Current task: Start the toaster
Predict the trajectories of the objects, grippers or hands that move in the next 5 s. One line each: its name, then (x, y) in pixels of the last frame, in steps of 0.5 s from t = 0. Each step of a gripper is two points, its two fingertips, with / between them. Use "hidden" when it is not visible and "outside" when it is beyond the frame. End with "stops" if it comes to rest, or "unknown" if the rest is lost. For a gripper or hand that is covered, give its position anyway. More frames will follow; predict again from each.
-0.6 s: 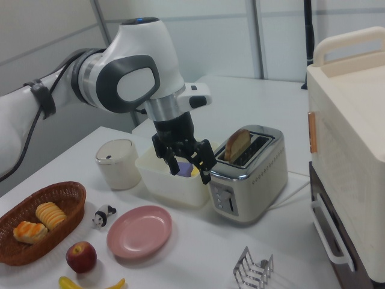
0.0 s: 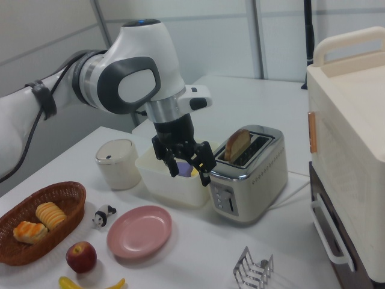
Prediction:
gripper: (207, 184)/(178, 176) (207, 184)/(178, 176) (207, 184)/(178, 176) (206, 185)/(178, 177) (207, 189)/(179, 181) (198, 196)/(188, 193) (192, 194)/(192, 194) (203, 185)/(203, 185) (218, 188)/(218, 188) (223, 195)/(223, 195) (225, 200)/(225, 200)

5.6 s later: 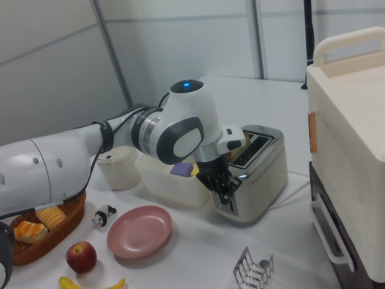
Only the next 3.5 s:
toaster lever: (226, 202) (227, 207) (229, 211) (228, 209) (226, 203) (225, 197) stops
gripper: (227, 202)/(227, 202) (230, 209)/(230, 209) (231, 214)/(231, 214) (231, 213)/(231, 213) (230, 198)/(230, 198) (223, 185)/(222, 185) (221, 183)/(204, 178) (218, 181)/(190, 173)

